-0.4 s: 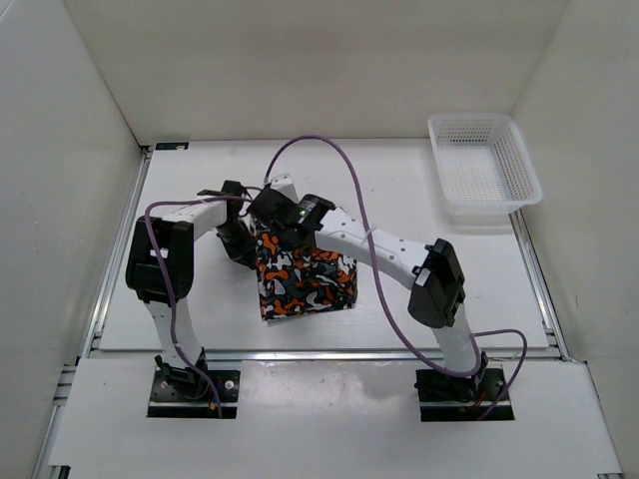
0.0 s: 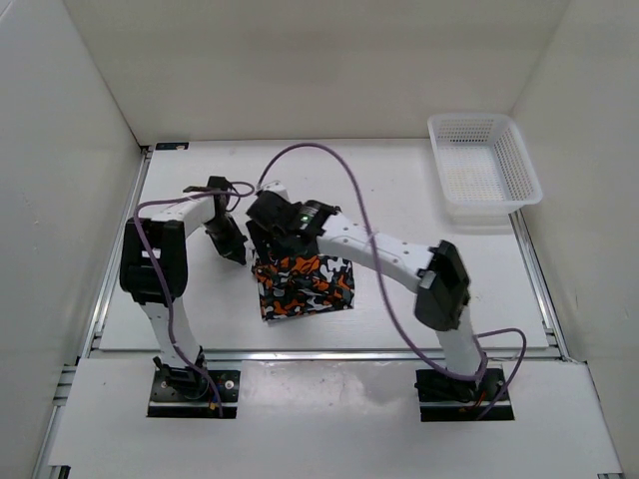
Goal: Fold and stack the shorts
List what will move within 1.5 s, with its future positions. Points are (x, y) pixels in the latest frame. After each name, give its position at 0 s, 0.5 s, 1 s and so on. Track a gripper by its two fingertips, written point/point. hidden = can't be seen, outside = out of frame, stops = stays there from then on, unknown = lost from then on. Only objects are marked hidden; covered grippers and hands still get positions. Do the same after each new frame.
robot's left gripper: (244, 262)/(244, 262) (271, 233)/(271, 233) (275, 242)/(275, 242) (242, 196)/(275, 189)
robot's right gripper: (269, 253)/(298, 241) (336, 251)/(337, 251) (334, 265)/(338, 265) (394, 209)/(431, 217)

